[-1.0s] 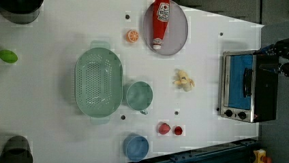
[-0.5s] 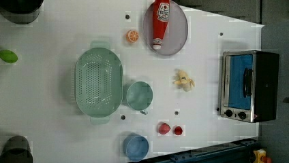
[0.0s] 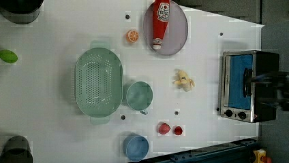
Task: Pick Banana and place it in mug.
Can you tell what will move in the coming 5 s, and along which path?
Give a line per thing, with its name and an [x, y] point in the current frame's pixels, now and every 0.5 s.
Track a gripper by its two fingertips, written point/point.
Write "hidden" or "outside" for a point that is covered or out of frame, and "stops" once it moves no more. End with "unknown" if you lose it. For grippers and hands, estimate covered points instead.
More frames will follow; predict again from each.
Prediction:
peeled toy banana: [184, 80] [184, 80] [184, 80] [184, 80] [184, 77] [185, 75] [191, 77] stops
black robot gripper: [247, 80]/[259, 102] [199, 92]/[213, 104] [187, 88]/[200, 98] [177, 85]/[189, 93] [178, 83]/[186, 89] [184, 83]/[189, 87] [212, 87]/[218, 90] [236, 89]/[241, 93] [215, 96]/[222, 100] [168, 102]/[176, 107] [138, 99]/[146, 105]

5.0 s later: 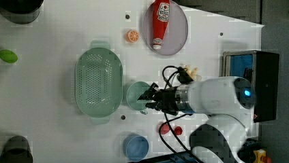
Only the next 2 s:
black robot gripper: [138, 100]/[146, 105] [139, 98]/[146, 104] [137, 83]/[150, 98] [166, 80]/[180, 98] [182, 78]/[196, 98]

